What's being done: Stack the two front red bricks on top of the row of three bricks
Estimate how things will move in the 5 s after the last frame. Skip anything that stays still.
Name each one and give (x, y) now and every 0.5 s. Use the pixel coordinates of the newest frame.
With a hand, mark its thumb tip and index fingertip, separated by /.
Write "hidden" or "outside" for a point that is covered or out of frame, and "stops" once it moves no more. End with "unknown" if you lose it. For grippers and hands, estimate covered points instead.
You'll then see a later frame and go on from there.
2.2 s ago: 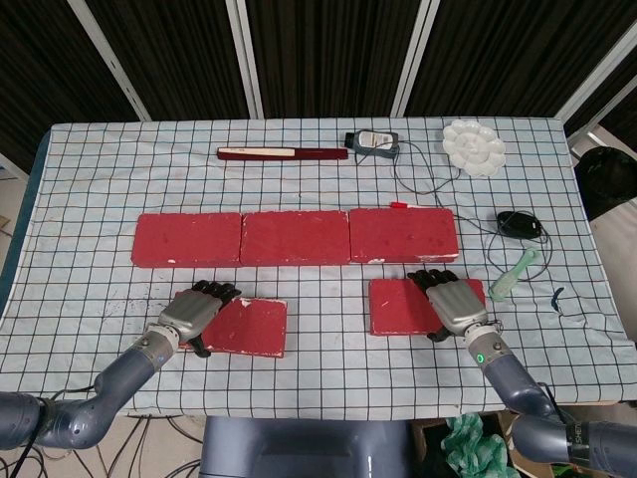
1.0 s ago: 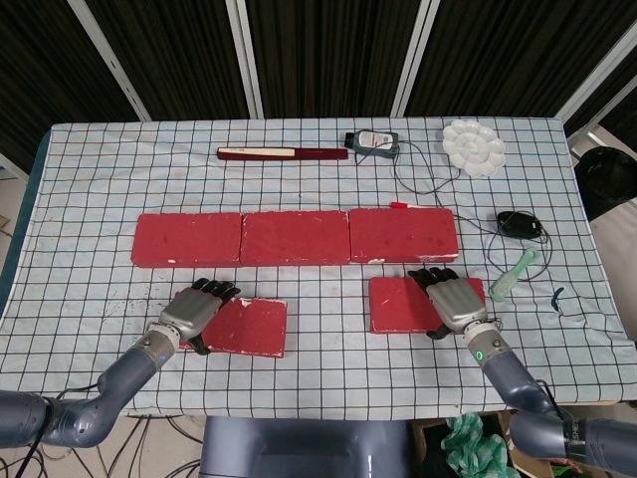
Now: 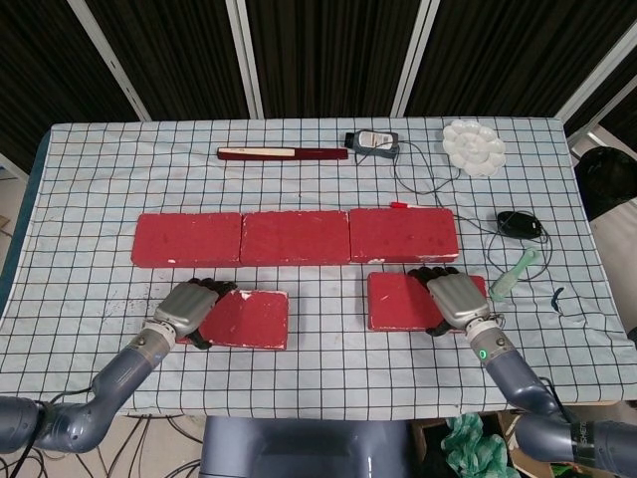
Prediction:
red brick with chipped paint: (230, 318) (218, 279) (211, 244) (214, 227) (221, 230) (223, 229) (223, 225) (234, 227) (238, 230) stops
red brick: (428, 303) (432, 280) (407, 264) (380, 244) (377, 234) (370, 232) (364, 227) stops
left robot hand: (209, 346)/(236, 286) (196, 311)/(221, 246) (192, 275)/(214, 211) (191, 254)/(215, 195) (198, 255)/(223, 198) (204, 252)/(228, 197) (205, 249)/(228, 195) (215, 250)/(238, 197) (220, 251)/(243, 199) stops
right robot hand: (426, 331)/(408, 273) (430, 311)/(410, 250) (407, 293)/(384, 233) (382, 271)/(361, 213) (377, 259)/(358, 204) (369, 256)/(350, 202) (362, 252)/(345, 198) (359, 251)/(341, 198) stops

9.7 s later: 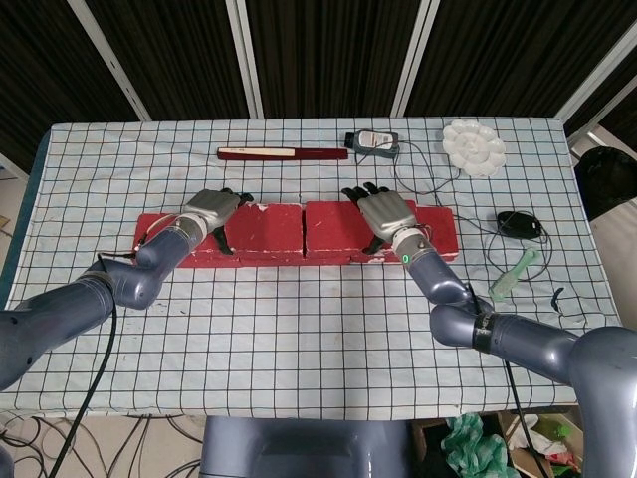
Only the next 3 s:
left robot hand: (232, 253)/(253, 199) (232, 252)/(253, 198) (237, 254)/(259, 199) (236, 255)/(259, 199) (234, 254)/(256, 196) (218, 249)/(239, 185) (154, 272)/(172, 197)
right robot hand: (363, 251)/(342, 191) (364, 251)/(343, 190) (366, 250)/(345, 189) (368, 249)/(348, 188) (368, 250)/(347, 190) (377, 249)/(358, 184) (439, 276)/(430, 206)

